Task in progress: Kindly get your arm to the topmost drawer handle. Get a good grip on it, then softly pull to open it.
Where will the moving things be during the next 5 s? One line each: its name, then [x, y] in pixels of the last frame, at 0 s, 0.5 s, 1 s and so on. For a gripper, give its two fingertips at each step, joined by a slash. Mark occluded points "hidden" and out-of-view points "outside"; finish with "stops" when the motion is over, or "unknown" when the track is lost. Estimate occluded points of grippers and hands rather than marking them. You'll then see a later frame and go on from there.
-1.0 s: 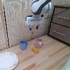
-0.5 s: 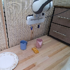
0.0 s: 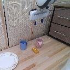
gripper: [41, 22]/[36, 24] [45, 22]/[39, 25] [48, 22]/[42, 25] [50, 20]/[45, 25] [53, 19]/[48, 25] [56, 19]/[52, 25] [58, 18]/[54, 24] [62, 16]/[57, 22] [67, 14]/[63, 20] [67, 15]/[64, 21] [68, 17]/[65, 22]

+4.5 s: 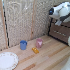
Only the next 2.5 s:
brown fabric drawer: [64, 17] [63, 18] [63, 18] [62, 19] [61, 20] [59, 21]
gripper: [67, 15]/[64, 21] [68, 17]/[65, 22] [66, 18]/[66, 19] [63, 19]/[62, 20] [60, 20]/[60, 21] [58, 22]/[57, 24]

